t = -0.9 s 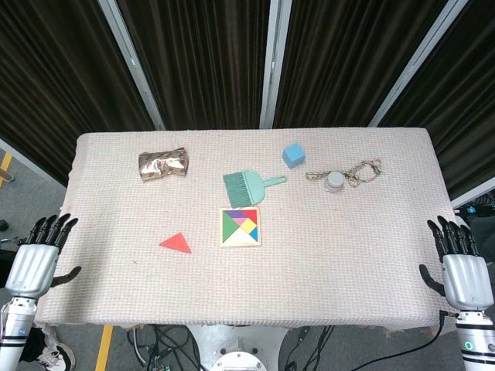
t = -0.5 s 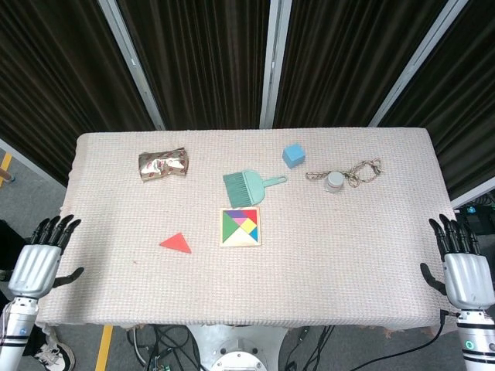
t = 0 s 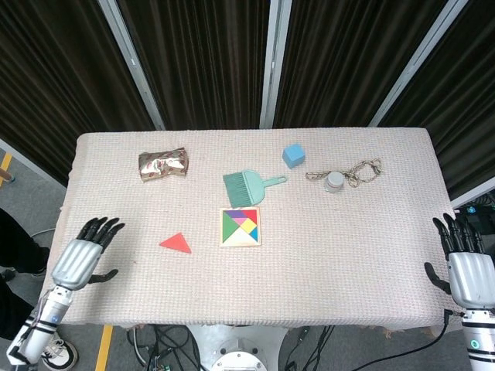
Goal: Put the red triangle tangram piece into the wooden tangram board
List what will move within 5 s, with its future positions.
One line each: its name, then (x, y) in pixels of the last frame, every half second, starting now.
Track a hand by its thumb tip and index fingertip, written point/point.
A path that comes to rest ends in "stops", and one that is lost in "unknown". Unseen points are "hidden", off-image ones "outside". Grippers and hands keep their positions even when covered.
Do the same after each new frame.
red triangle tangram piece: (177, 243) (177, 243) (177, 243) (177, 243) (177, 243) (178, 244) (182, 241) (189, 237) (209, 235) (222, 234) (235, 236)
left robot hand: (117, 271)/(124, 224) (153, 266)/(165, 225) (174, 261)/(188, 226) (175, 255)/(187, 226) (175, 252)/(184, 229) (175, 251)/(184, 232) (179, 247)/(186, 229) (186, 244)/(193, 225) (206, 242)/(210, 222) (220, 241)/(222, 222) (232, 244)/(235, 225)
right robot hand: (427, 263)/(434, 219) (430, 262)/(439, 218) (436, 262)/(447, 217) (439, 263)/(450, 218) (438, 263)/(449, 219) (437, 263)/(448, 219) (436, 264)/(448, 219) (435, 263)/(446, 218) (440, 262)/(452, 217) (446, 261)/(459, 216) (450, 260)/(465, 216)

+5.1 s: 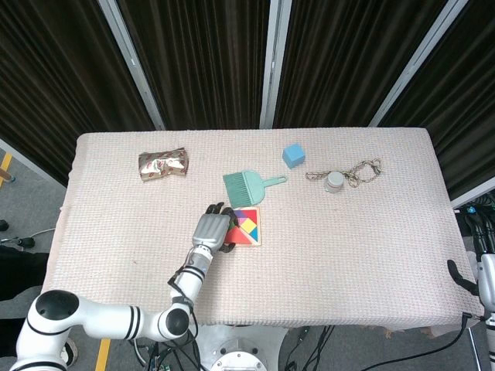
left robot hand: (234, 244)/(237, 226) (235, 243)/(239, 225) (237, 241)/(241, 219) (233, 238)/(238, 211) (222, 236)/(226, 211) (218, 245)/(224, 221) (221, 253)/(229, 225) (223, 253)/(231, 224) (224, 257)/(233, 229) (224, 256)/(232, 228) (178, 234)/(185, 198)
right robot hand: (450, 260)/(466, 216) (450, 260)/(465, 216) (450, 260)/(465, 216) (450, 260)/(465, 216) (448, 260)/(463, 215) (446, 260)/(461, 215) (446, 260)/(461, 215) (448, 260)/(463, 215) (448, 260)/(463, 215) (447, 260)/(462, 215) (440, 260)/(454, 216)

